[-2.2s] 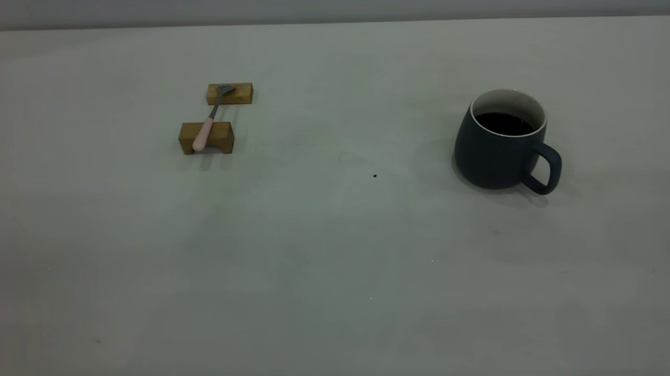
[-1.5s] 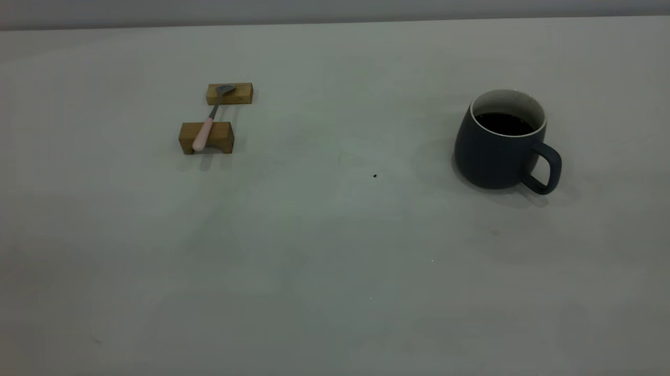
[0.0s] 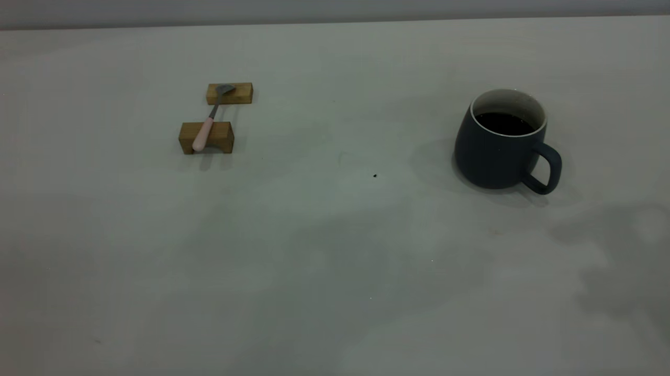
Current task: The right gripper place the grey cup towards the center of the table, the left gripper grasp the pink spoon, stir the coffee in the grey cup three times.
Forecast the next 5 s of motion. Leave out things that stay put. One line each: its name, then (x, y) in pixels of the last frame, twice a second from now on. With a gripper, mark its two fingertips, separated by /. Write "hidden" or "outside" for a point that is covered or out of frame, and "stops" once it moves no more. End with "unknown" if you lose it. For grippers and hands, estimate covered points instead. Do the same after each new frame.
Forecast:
dark grey cup of coffee: (505, 141) (505, 141) (505, 140) (505, 140) (463, 127) (415, 127) (377, 136) stops
robot's right gripper: outside (585, 152)/(626, 124) (550, 161)/(586, 132) (533, 169)/(560, 148) (508, 148)/(516, 141) (431, 149)/(438, 141) (402, 160)/(410, 151) (386, 158)/(421, 129) outside outside outside

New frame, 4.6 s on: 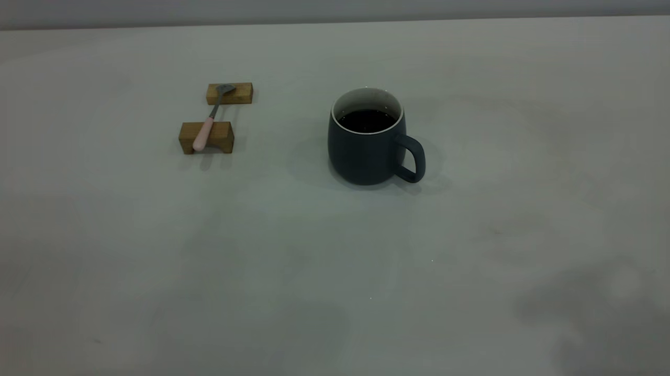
pink-handled spoon: (213, 118) (213, 118) (213, 118) (213, 118) (213, 118) (213, 118) (213, 118) (213, 118) (213, 118) (213, 118) (213, 85)
robot's left gripper: outside outside outside outside outside outside outside (92, 69)/(151, 71) (173, 128)/(222, 132) (189, 151)/(228, 153) (202, 135)/(213, 136)

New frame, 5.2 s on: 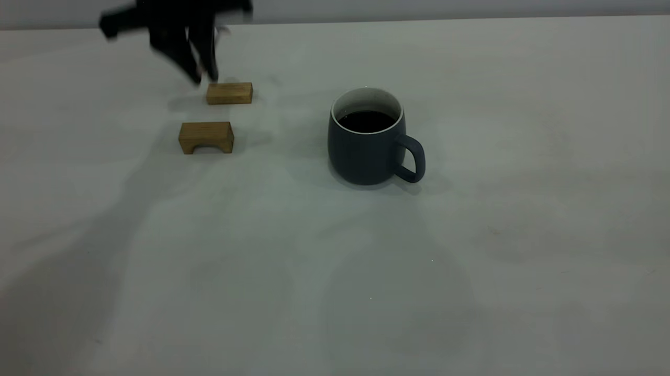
pink-handled spoon: (213, 52) (281, 13) (333, 43) (372, 81) (371, 85) (371, 90) (383, 92) (391, 99) (373, 109) (369, 105) (386, 118)
robot's left gripper: (204, 77)/(217, 74) outside outside (400, 66)/(403, 58) (411, 62)/(414, 54) (396, 67)/(400, 58) (393, 81)/(396, 75) (411, 67)/(415, 59) (392, 88)/(395, 81) (401, 78)/(406, 70) (394, 81)/(413, 52)

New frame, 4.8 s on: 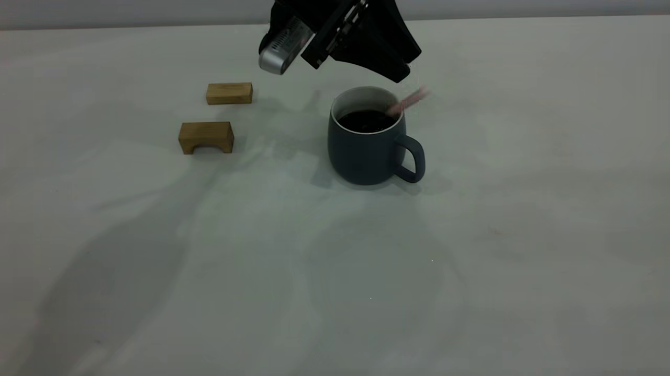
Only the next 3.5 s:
pink-handled spoon: (392, 112) (376, 129) stops
robot's left gripper: (405, 84)/(416, 65) (346, 11)/outside outside outside outside outside outside outside

